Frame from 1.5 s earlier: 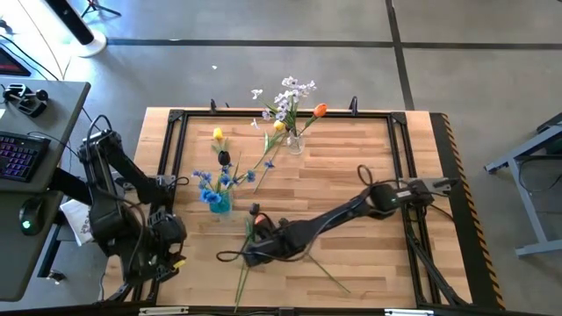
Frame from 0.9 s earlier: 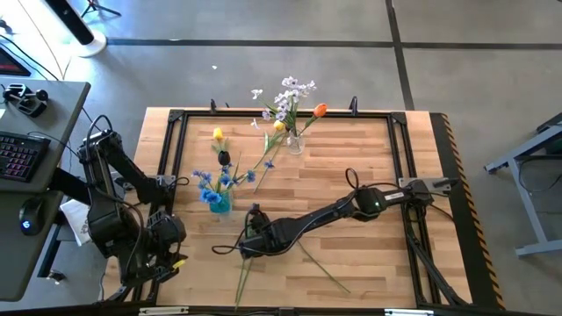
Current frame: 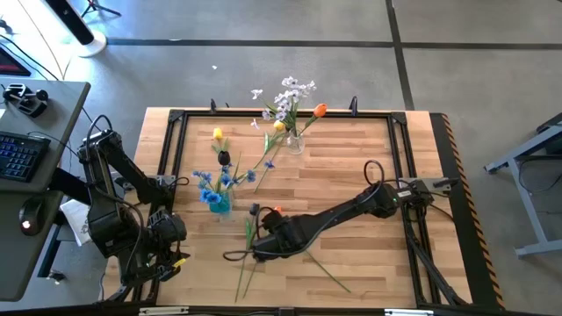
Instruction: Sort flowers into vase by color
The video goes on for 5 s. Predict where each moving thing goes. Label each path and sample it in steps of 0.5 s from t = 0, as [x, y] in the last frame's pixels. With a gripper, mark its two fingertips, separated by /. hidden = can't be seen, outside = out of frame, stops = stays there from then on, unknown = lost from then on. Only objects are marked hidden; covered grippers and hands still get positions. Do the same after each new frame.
orange tulip: [263, 243] [266, 233] [269, 223] [285, 192] [309, 146] [302, 122] [288, 102] [291, 102] [297, 102] [294, 107] [290, 115]
robot's right gripper: [276, 238]/[276, 237] [262, 241]/[275, 237] [265, 232]/[274, 230] [271, 232]/[273, 231] [300, 150]/[300, 150] [283, 109]/[283, 109] [271, 83]/[271, 83] [290, 92]/[290, 92] [292, 98]/[292, 98] [292, 101]/[292, 101] [289, 115]/[294, 109]

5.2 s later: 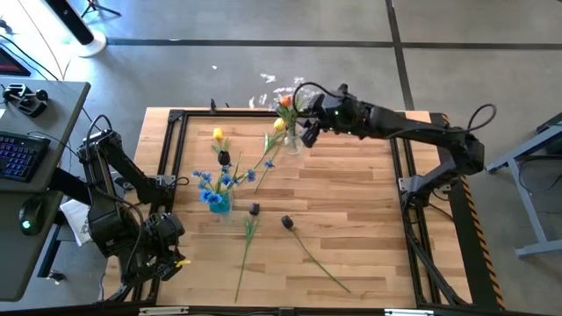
black tulip with leaves: [248, 242] [248, 242] [248, 242] [248, 242] [248, 242] [274, 244] [297, 244] [273, 232] [219, 204] [220, 193] [221, 188]
black tulip with bare stem: [309, 251] [309, 251] [309, 251] [309, 251] [309, 251] [328, 261] [347, 270] stops
robot's left gripper: [178, 243]/[184, 257] [179, 242]/[184, 256] [188, 249]/[195, 261] [220, 252]/[232, 260] [243, 247]/[251, 251] [245, 259]/[246, 259] [301, 267]/[301, 267] [273, 232]/[273, 232] [222, 204]/[222, 204] [217, 191]/[217, 191] [221, 191]/[221, 191]
robot's right gripper: [296, 121]/[303, 112] [306, 147]/[311, 134] [315, 215]/[320, 204] [321, 240]/[326, 229] [345, 261]/[348, 247] [353, 261]/[356, 247] [362, 258]/[365, 245] [364, 244]/[367, 231] [356, 232]/[361, 220] stops

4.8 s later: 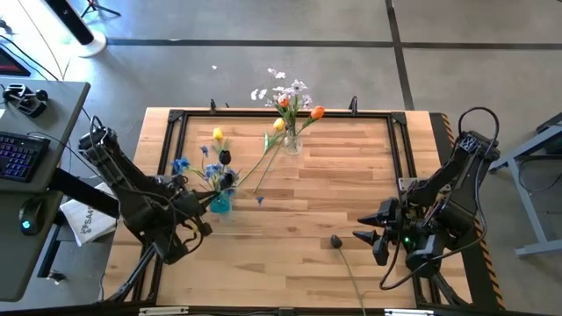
robot's left gripper: [220, 192]/[220, 192] [218, 188]/[219, 189] [205, 194]/[209, 201] [202, 212]/[203, 219] [205, 203]/[204, 205] [169, 103]/[169, 103] [188, 111]/[188, 111] [195, 102]/[201, 105] [202, 126]/[212, 128] [212, 136]/[222, 136] [216, 137]/[225, 138]
robot's right gripper: [354, 232]/[358, 221] [353, 233]/[357, 222] [353, 237]/[357, 225] [351, 236]/[356, 226] [339, 217]/[346, 209] [326, 201]/[334, 194] [312, 187]/[319, 182] [297, 191]/[304, 186] [292, 201]/[298, 195] [295, 195]/[302, 188] [297, 194]/[303, 187]

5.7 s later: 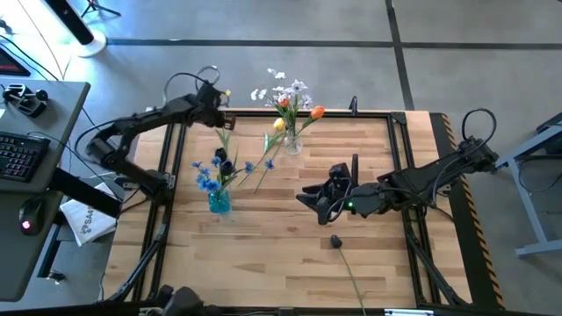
yellow tulip: [224, 140] [219, 107] [221, 115] [250, 131] [262, 137] [271, 135] [278, 127] [286, 120] [292, 116] [295, 127] [299, 134]
orange tulip: [307, 125] [307, 125] [307, 125] hidden hidden hidden hidden hidden [308, 125] [312, 126] [339, 120]
robot's left gripper: [223, 121]/[223, 121] [214, 83]/[215, 84] [218, 92]/[218, 94] [252, 110]/[252, 112] [262, 117]/[262, 119] [244, 112]/[246, 121] [234, 116]/[236, 126] [233, 118]/[235, 127] [234, 113]/[238, 121] [231, 123]/[237, 129] [225, 118]/[230, 123]
robot's right gripper: [297, 196]/[303, 189] [290, 183]/[294, 175] [283, 137]/[288, 124] [255, 133]/[260, 120] [258, 129]/[258, 127] [277, 128]/[277, 128] [293, 110]/[293, 110] [295, 101]/[295, 101] [290, 106]/[291, 105] [297, 119]/[303, 107] [317, 103]/[323, 89]

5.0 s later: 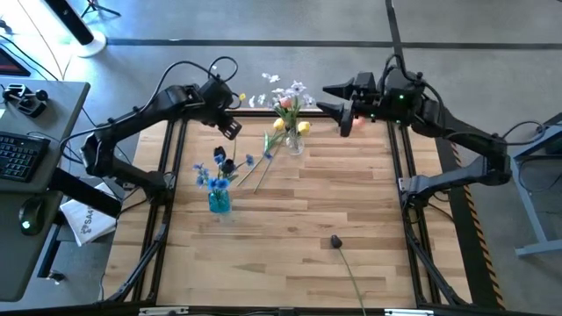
yellow tulip: [299, 134] [299, 134] [299, 134] [299, 134] [298, 134] [297, 132] [296, 130] [284, 127] stops
orange tulip: [339, 120] [345, 179] [345, 179] [345, 179] [343, 173] [338, 158] [334, 143] [304, 138] [280, 138] [274, 128] [264, 98]
robot's left gripper: [225, 118]/[230, 123] [221, 116]/[226, 122] [219, 114]/[223, 120] [220, 116]/[224, 122] [220, 115]/[224, 122] [220, 115]/[224, 122] [222, 101]/[225, 110] [251, 114]/[250, 125] [270, 129]/[267, 137] [269, 130]/[269, 130] [255, 91]/[255, 91]
robot's right gripper: [317, 103]/[323, 89] [317, 115]/[323, 103] [366, 194]/[375, 186] [372, 198]/[381, 192] [367, 191]/[375, 185] [369, 189]/[369, 189] [363, 165]/[363, 165] [327, 156]/[327, 156] [302, 152]/[302, 152] [299, 146]/[300, 146] [304, 120]/[316, 108]

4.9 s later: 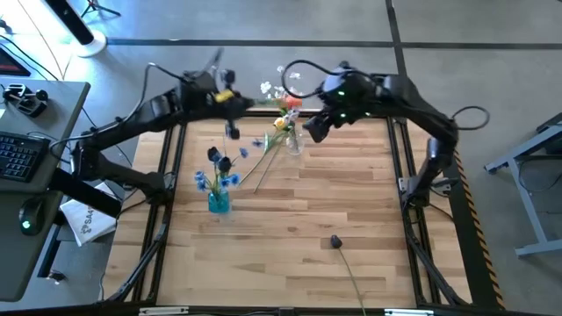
orange tulip: [265, 103] [257, 82] [249, 83] [269, 93] [289, 104] [301, 112] [299, 114] [299, 120] [300, 127] [301, 132] [301, 132]
robot's left gripper: [258, 102]/[258, 102] [254, 82]/[254, 82] [254, 81]/[254, 81] [241, 75]/[244, 85] [225, 63]/[229, 74] [224, 69]/[229, 80] [224, 72]/[228, 82] [223, 77]/[227, 88] [223, 80]/[226, 90] [222, 82]/[226, 93] [223, 86]/[226, 96]
robot's right gripper: [303, 129]/[313, 121] [261, 95]/[272, 80] [260, 82]/[261, 80] [294, 80]/[294, 80] [317, 112]/[318, 112] [304, 100]/[304, 99] [303, 108]/[303, 108] [302, 116]/[311, 110] [315, 126]/[327, 119] [330, 196]/[341, 188] [337, 255]/[347, 252]

